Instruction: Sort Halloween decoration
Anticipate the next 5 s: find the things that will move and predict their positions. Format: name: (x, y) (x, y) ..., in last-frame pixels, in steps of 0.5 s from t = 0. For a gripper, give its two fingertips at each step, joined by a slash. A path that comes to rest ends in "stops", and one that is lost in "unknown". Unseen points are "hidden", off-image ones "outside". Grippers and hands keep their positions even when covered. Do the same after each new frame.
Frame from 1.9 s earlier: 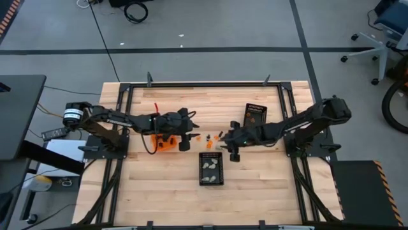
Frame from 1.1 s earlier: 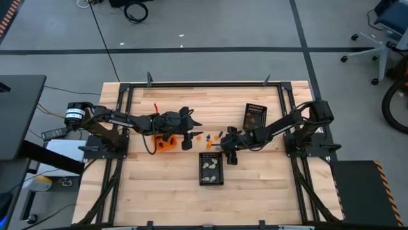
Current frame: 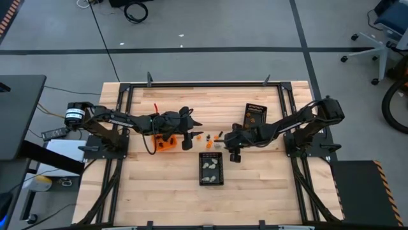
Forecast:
gray ghost decoration: (219, 146) (219, 146) (219, 146) hidden (214, 159) stops
robot's right gripper: (224, 148)/(225, 142) (225, 149)/(226, 142) (226, 149)/(226, 144) (226, 146)/(226, 143) (220, 157)/(219, 153) (216, 163)/(215, 157) (218, 143)/(218, 136) (219, 136)/(219, 129) (219, 138)/(219, 131) (220, 136)/(220, 133) (221, 133)/(221, 131)

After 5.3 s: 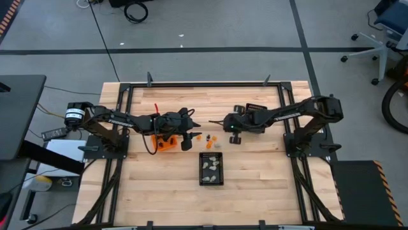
black bat decoration: hidden hidden (218, 134) (215, 137) (213, 137) (211, 137) (212, 136) (213, 136) (210, 137) (197, 138) hidden
robot's left gripper: (201, 126)/(202, 133) (201, 126)/(202, 133) (202, 132)/(202, 140) (209, 134)/(208, 142) (211, 133)/(210, 139) (212, 132)/(211, 138) (212, 133)/(211, 137) (212, 135)/(212, 135) (211, 135)/(211, 136) (191, 135)/(191, 136) (173, 136)/(173, 137)
robot's right gripper: (229, 126)/(229, 124) (241, 123)/(242, 122) (227, 136)/(227, 134) (218, 139)/(218, 138) (217, 139)/(217, 138) (214, 139)/(214, 137) (213, 138)/(213, 137) (213, 138)/(213, 135) (218, 135)/(218, 129) (225, 132)/(227, 126) (223, 131)/(225, 125)

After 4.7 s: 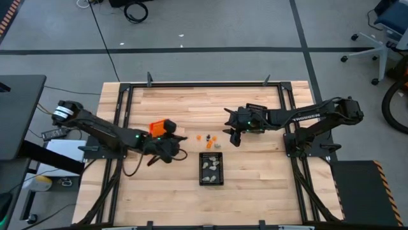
robot's left gripper: (183, 137)/(183, 138) (166, 138)/(167, 139) (169, 132)/(171, 139) (187, 133)/(188, 142) (191, 130)/(192, 139) stops
robot's right gripper: (223, 131)/(225, 125) (223, 132)/(225, 126) (222, 131)/(224, 125) (220, 134)/(221, 128) (213, 139)/(213, 133) (214, 139)/(214, 134) (217, 136)/(217, 133) (222, 132)/(223, 130) (227, 138)/(228, 132) (226, 141)/(227, 135) (227, 139)/(228, 136)

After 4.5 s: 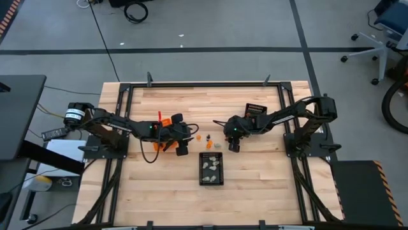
robot's left gripper: (193, 129)/(194, 138) (193, 129)/(194, 138) (193, 129)/(194, 138) (193, 129)/(194, 138) (192, 130)/(193, 138) (192, 130)/(193, 138) (192, 130)/(193, 138) (192, 131)/(193, 139) (196, 135)/(197, 143) (199, 134)/(200, 141) (200, 135)/(201, 140)
robot's right gripper: (226, 141)/(227, 135) (227, 139)/(228, 136) (227, 139)/(227, 136) (233, 132)/(234, 128) (247, 119)/(249, 115) (249, 123)/(251, 118) (222, 134)/(223, 128) (209, 140)/(209, 133) stops

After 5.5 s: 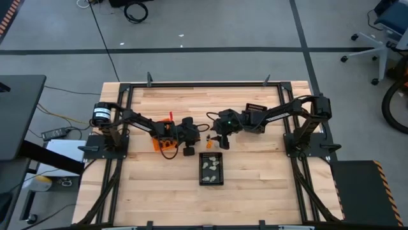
orange pumpkin decoration: hidden hidden hidden hidden (202, 136) (191, 166) (187, 176) hidden hidden hidden hidden
robot's left gripper: (200, 136)/(200, 139) (207, 123)/(208, 127) (208, 117)/(208, 121) (208, 114)/(209, 117) (208, 117)/(208, 120) (201, 134)/(200, 137) (187, 165)/(186, 168) (190, 172)/(188, 180) (190, 173)/(188, 181) stops
robot's right gripper: (211, 139)/(211, 130) (207, 127)/(210, 120) (205, 121)/(209, 114) (204, 118)/(207, 113) (208, 120)/(209, 116) (213, 136)/(213, 131) (215, 134)/(216, 129) stops

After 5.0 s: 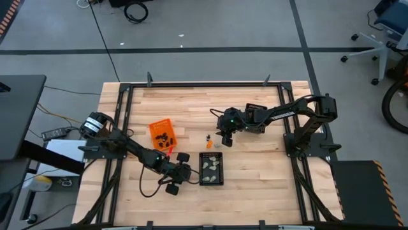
robot's left gripper: (190, 175)/(188, 179) (191, 158)/(190, 161) (203, 140)/(203, 144) (219, 128)/(218, 131) (237, 120)/(237, 124) (250, 120)/(250, 124) (250, 119)/(251, 126) (240, 119)/(240, 125) (221, 125)/(221, 129) (208, 134)/(208, 139) (202, 138)/(203, 143)
robot's right gripper: (216, 134)/(217, 129) (217, 130)/(218, 125) (228, 125)/(230, 120) (234, 121)/(236, 116) (251, 107)/(255, 103) (252, 109)/(256, 105) (251, 110)/(256, 106) (251, 111)/(255, 107) (239, 125)/(241, 120) (225, 137)/(226, 131) (218, 147)/(218, 138)

